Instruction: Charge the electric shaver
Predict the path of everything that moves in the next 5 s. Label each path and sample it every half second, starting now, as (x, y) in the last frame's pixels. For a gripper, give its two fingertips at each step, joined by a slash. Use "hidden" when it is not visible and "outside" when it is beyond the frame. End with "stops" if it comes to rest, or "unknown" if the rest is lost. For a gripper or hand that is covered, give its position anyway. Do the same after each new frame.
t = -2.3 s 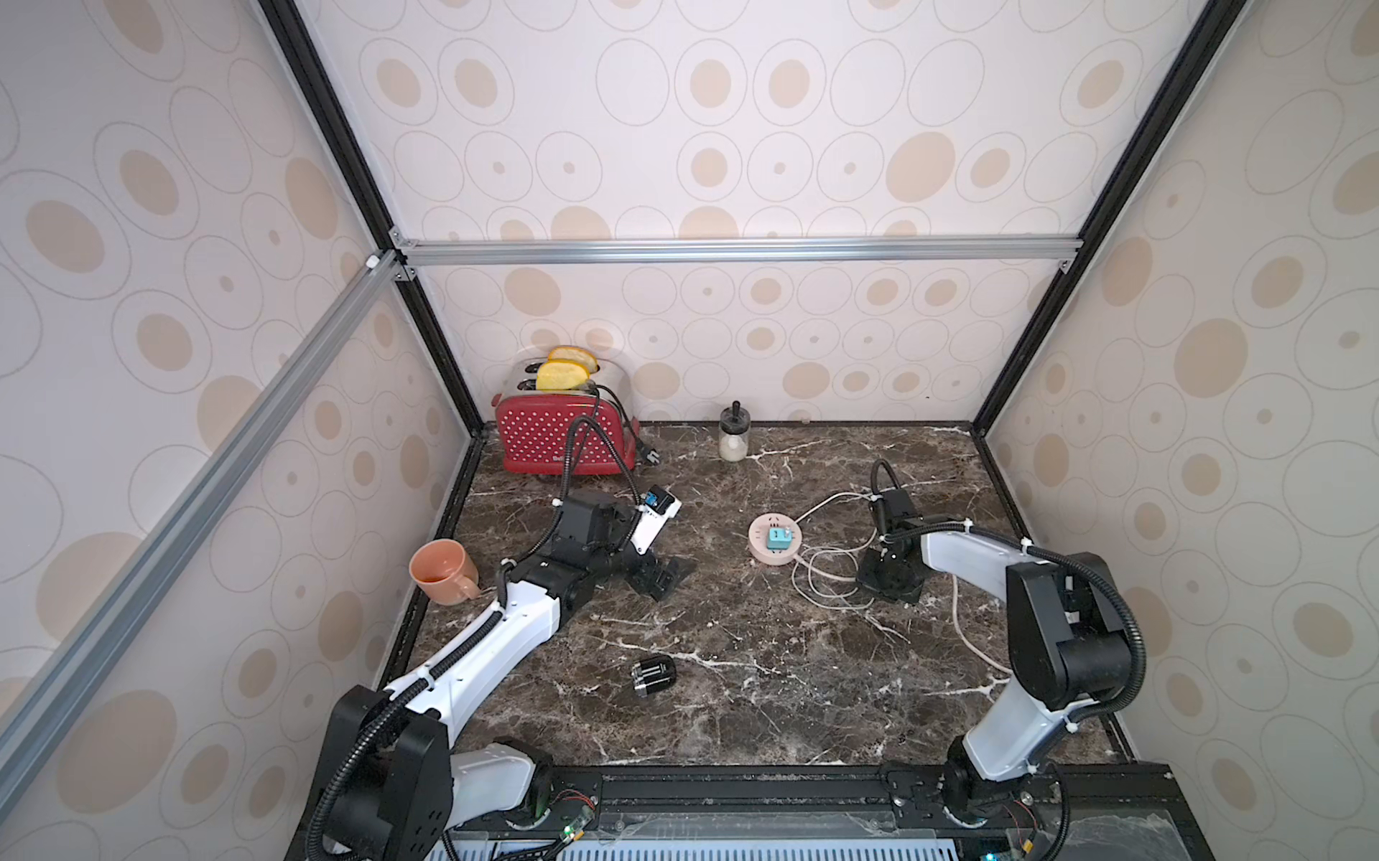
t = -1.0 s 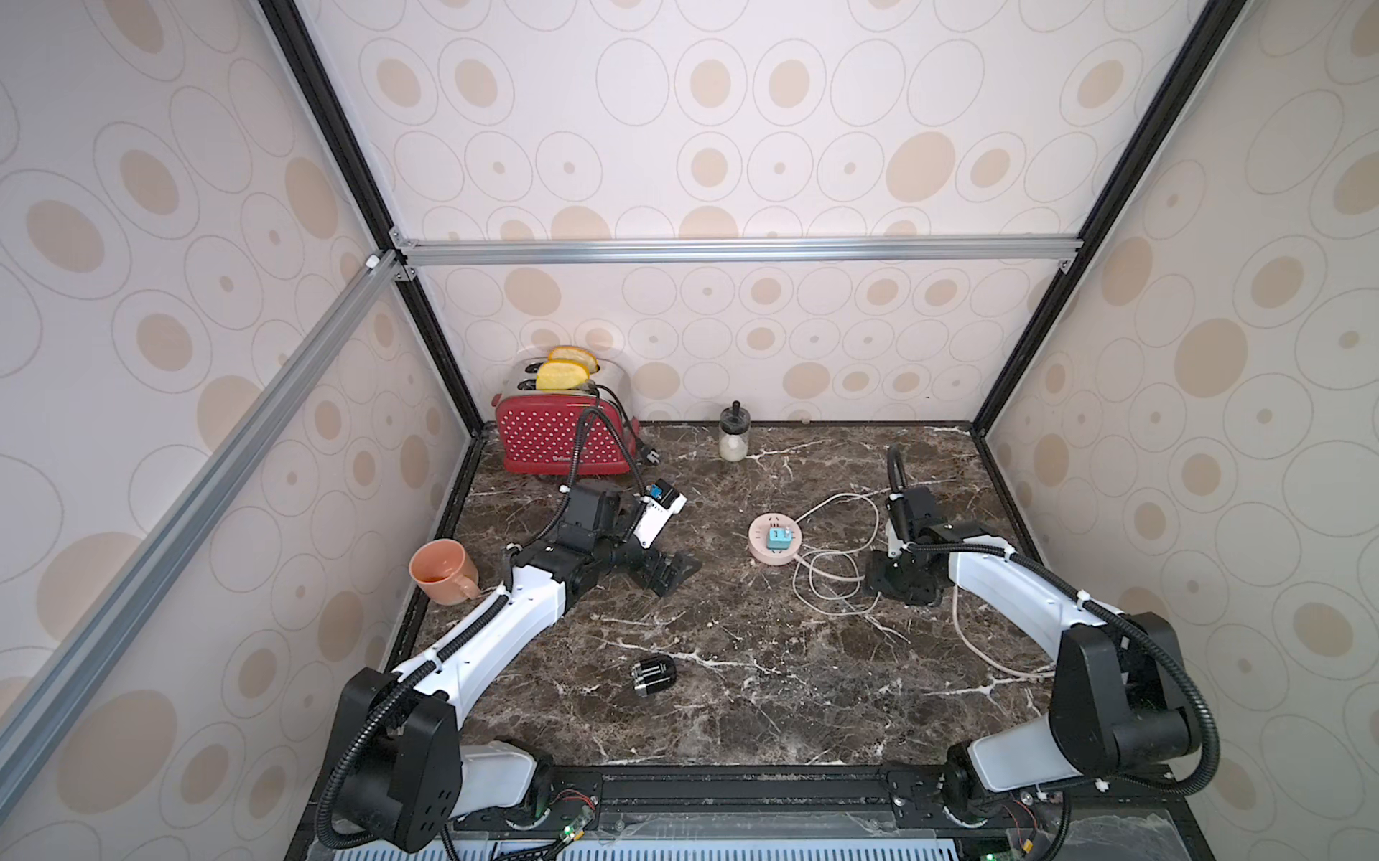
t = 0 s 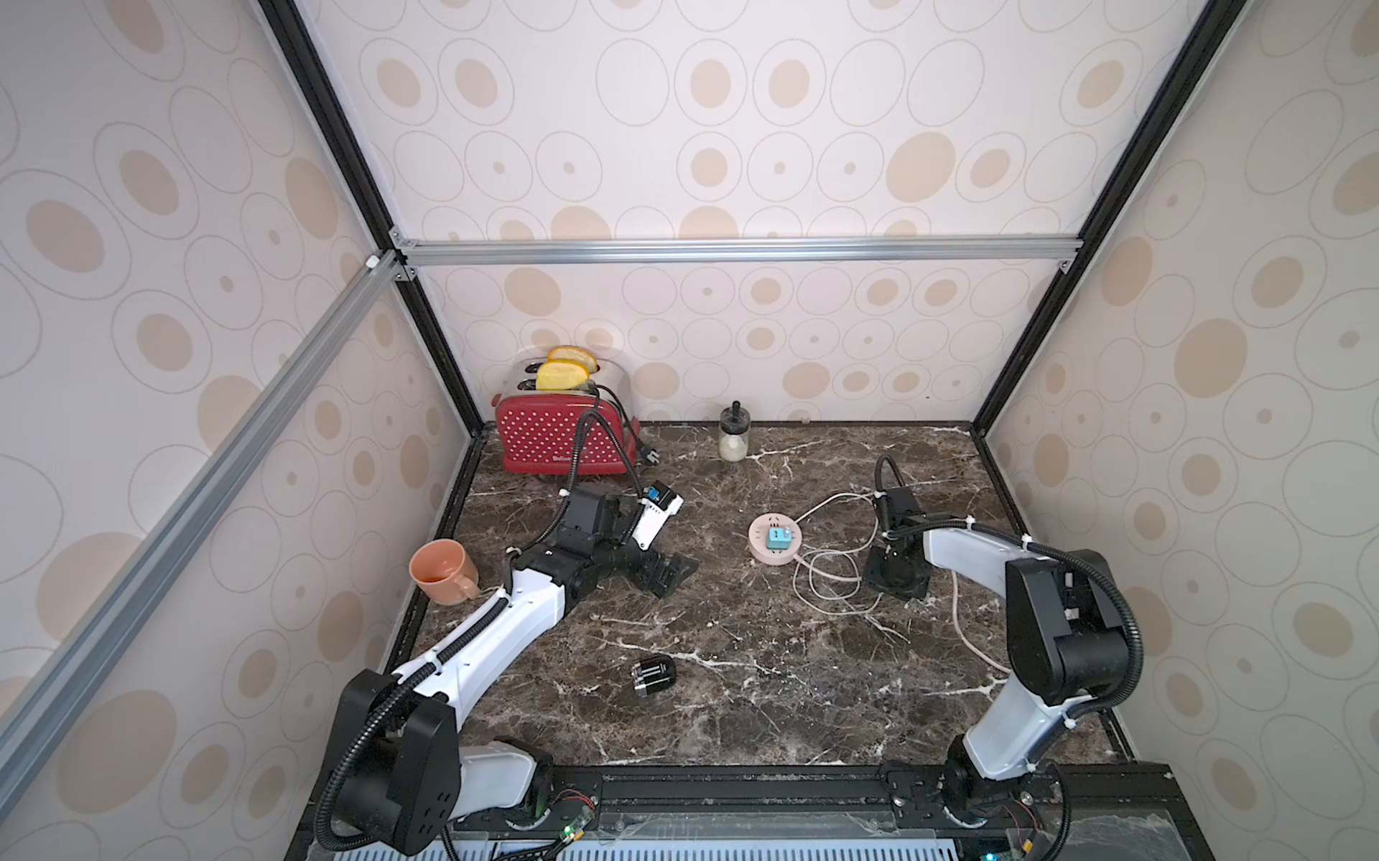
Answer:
white charging cable: (838, 564) (838, 564) (838, 564) (838, 563) (836, 568) (832, 577) (831, 576) (830, 576) (831, 578) (835, 591) (831, 594)
left gripper: (662, 598)/(698, 566) (661, 599)/(698, 567) (659, 602)/(695, 570) (646, 614)/(679, 586) (627, 647)/(659, 626) (617, 681)/(655, 666) (620, 681)/(657, 665) (624, 677)/(661, 659) (632, 667)/(665, 648) (660, 633)/(679, 617) (693, 608)/(726, 594)
right gripper: (866, 583)/(881, 596) (864, 583)/(879, 596) (864, 584)/(878, 596) (866, 577)/(876, 586) (853, 562)/(858, 569) (828, 557)/(832, 564) (826, 565)/(830, 571) (827, 567)/(831, 573) (824, 571)/(828, 578) (806, 583)/(810, 590) (789, 582)/(791, 589)

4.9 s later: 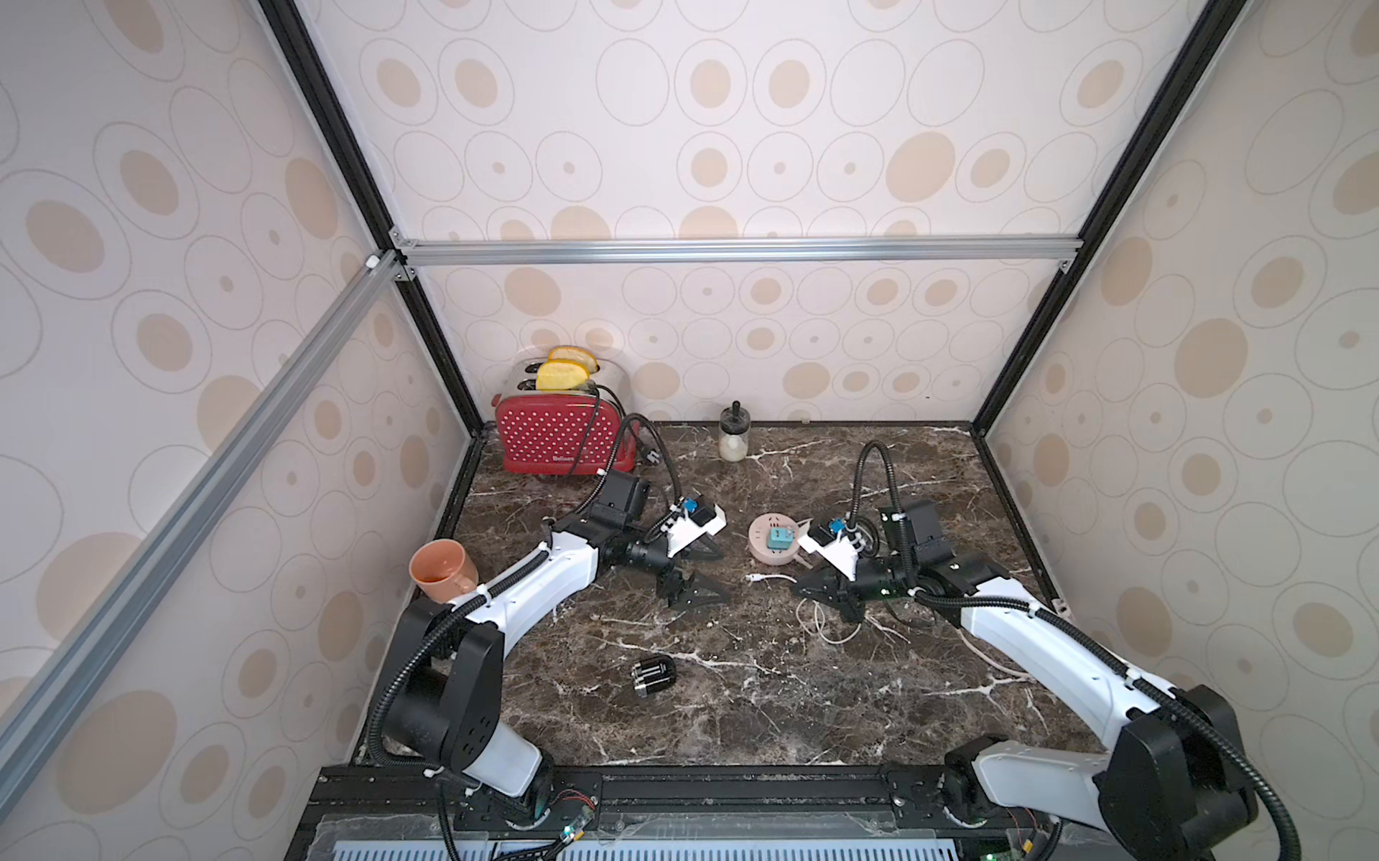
left gripper: (689, 609)/(724, 596) (706, 602)/(735, 587) (721, 596)/(743, 580) (729, 593)/(742, 582) (733, 590)/(741, 582) (735, 588)/(741, 581) (735, 588)/(741, 581) (733, 590)/(739, 581) (682, 622)/(717, 605) (647, 612)/(676, 579) (623, 674)/(658, 652)
right gripper: (791, 583)/(793, 590) (781, 579)/(783, 586) (772, 575)/(774, 583) (763, 576)/(765, 583) (752, 577)/(754, 583) (740, 577)/(743, 583) (737, 575)/(739, 583) (735, 577)/(737, 583) (758, 559)/(760, 565) (769, 577)/(771, 583) (773, 585)/(775, 592)

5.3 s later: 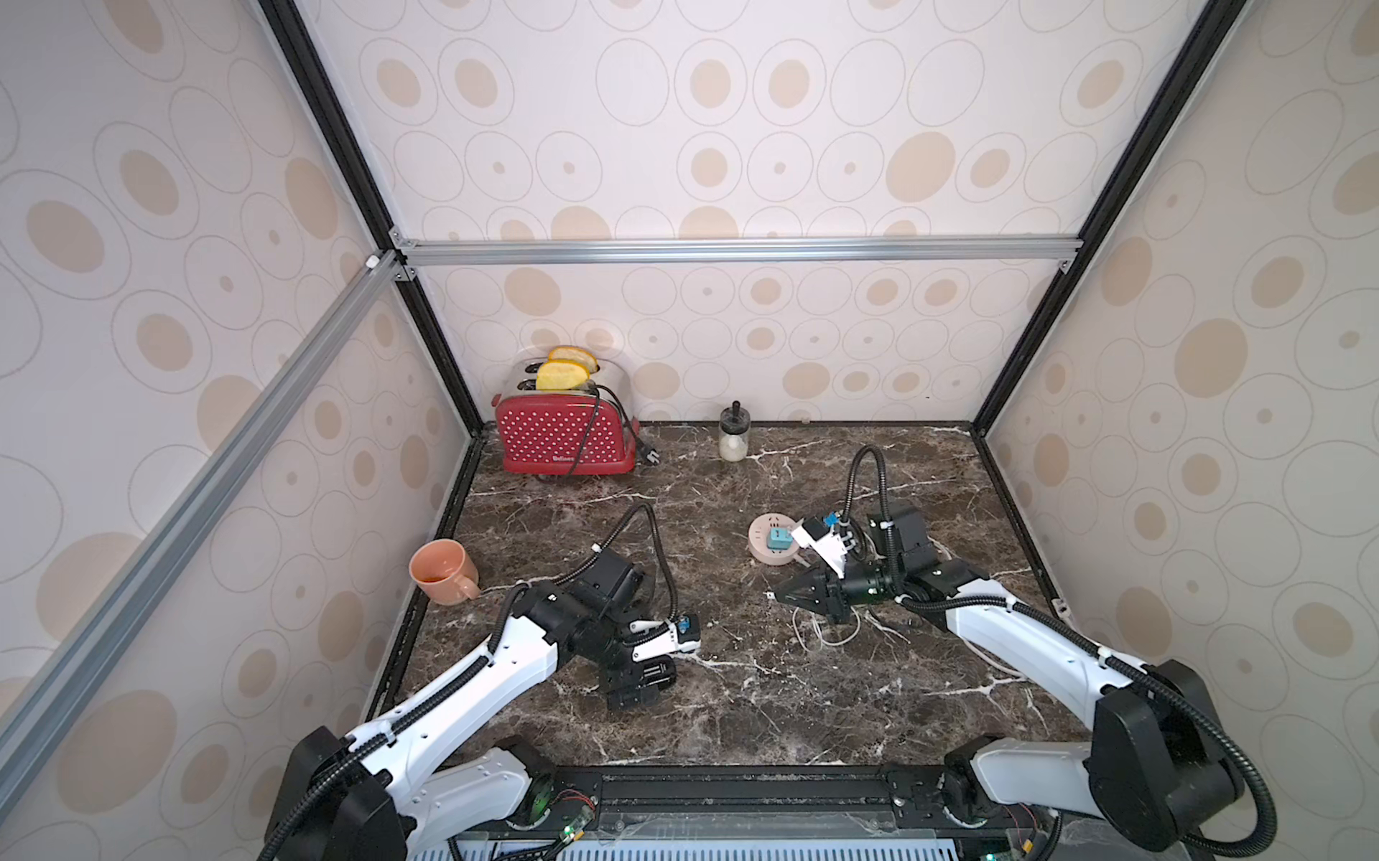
black electric shaver: (653, 674) (653, 674) (653, 674) (653, 674) (653, 674) (669, 636) (680, 625) stops
left gripper: (616, 710)/(659, 695) (628, 710)/(669, 695) (627, 714)/(668, 699) (627, 713)/(668, 698) (631, 702)/(660, 691) (664, 662)/(680, 643) (675, 649)/(687, 628) stops
right gripper: (776, 594)/(778, 601) (774, 596)/(776, 602) (773, 606)/(776, 612) (773, 611)/(776, 617) (773, 611)/(776, 618) (765, 609)/(768, 616) (747, 611)/(750, 617) (735, 607)/(738, 613) stops

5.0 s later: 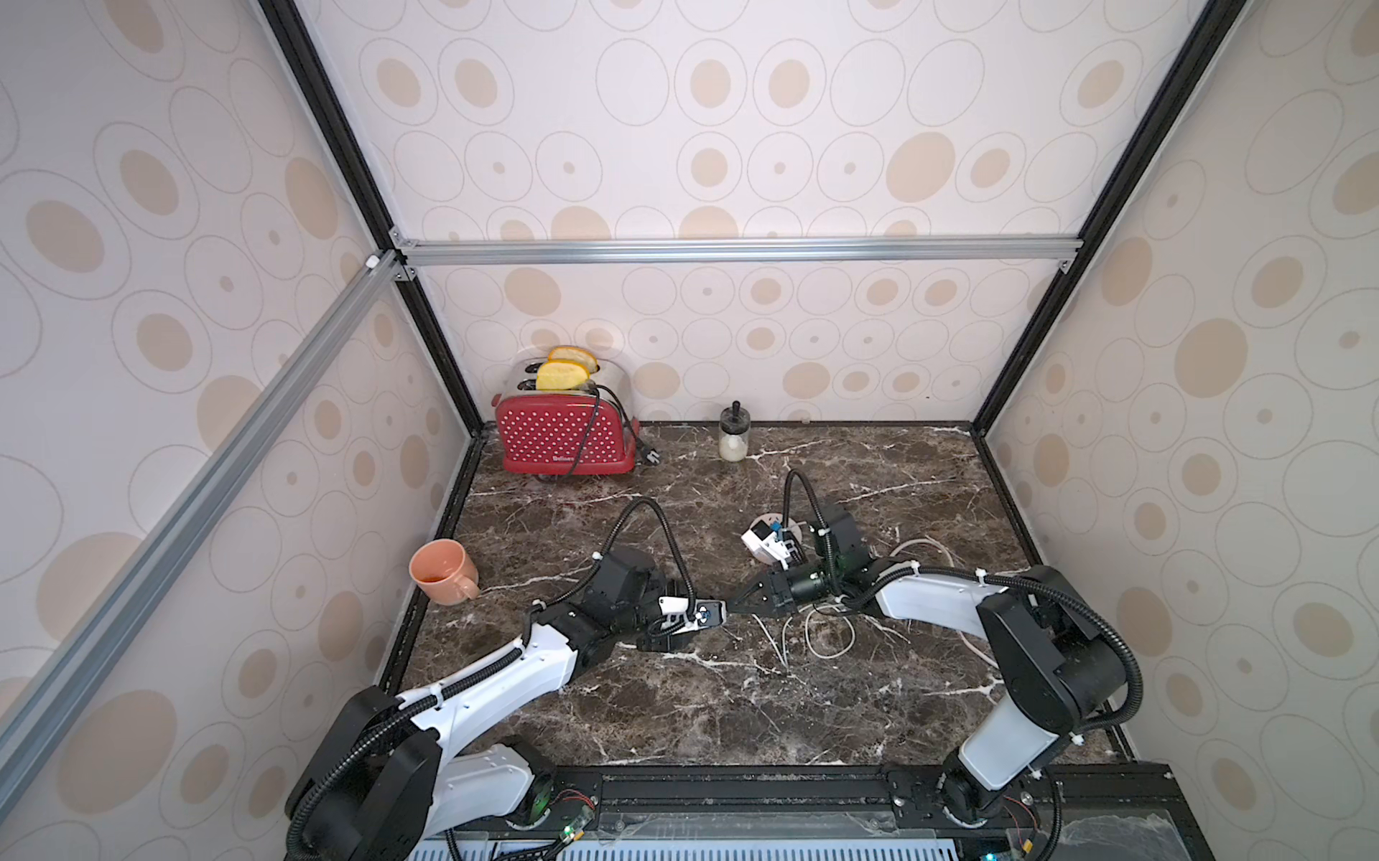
black electric shaver: (681, 622) (679, 622) (676, 622) (673, 622) (670, 622) (671, 622) (673, 622) (677, 622) (670, 620) (649, 616) (621, 607)
left gripper: (677, 646)/(687, 624) (674, 646)/(685, 624) (672, 646)/(683, 624) (668, 646)/(678, 624) (663, 647)/(674, 624) (663, 648)/(676, 624) (667, 648)/(679, 624) (673, 649)/(684, 626) (666, 648)/(677, 624) (643, 646)/(656, 621) (615, 639)/(631, 615)
right gripper: (728, 603)/(730, 609) (726, 603)/(728, 609) (722, 601)/(724, 608) (716, 600)/(718, 606) (712, 599)/(714, 606) (715, 600)/(717, 607) (718, 598)/(721, 605) (718, 595)/(727, 605) (732, 599)/(743, 607) (725, 604)/(737, 611) (698, 605)/(711, 610)

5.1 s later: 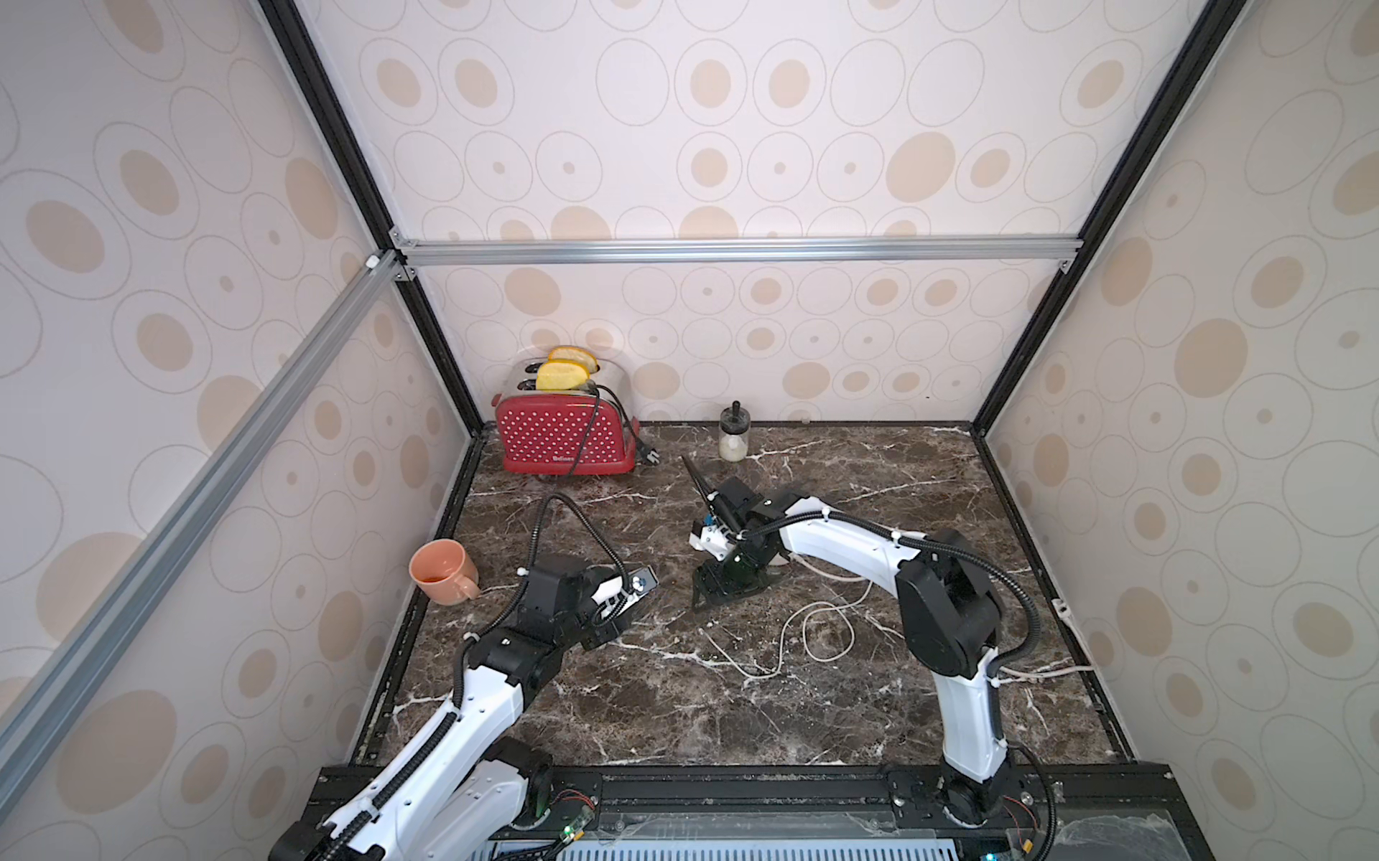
black electric shaver: (616, 605) (610, 601) (610, 601) (610, 601) (612, 601) (655, 607) (689, 607) stops
left gripper: (610, 637)/(627, 613) (603, 633)/(621, 609) (603, 633)/(621, 609) (603, 633)/(621, 609) (606, 635)/(623, 611) (640, 637)/(657, 613) (674, 635)/(687, 611) stops
right gripper: (694, 605)/(707, 609) (694, 624)/(709, 626) (696, 628)/(709, 628) (700, 627)/(709, 627) (705, 631)/(713, 629) (735, 613)/(741, 618) (733, 611)/(737, 618) (723, 606)/(727, 612) (719, 604)/(724, 610) (717, 597)/(726, 607) (721, 583)/(743, 603)

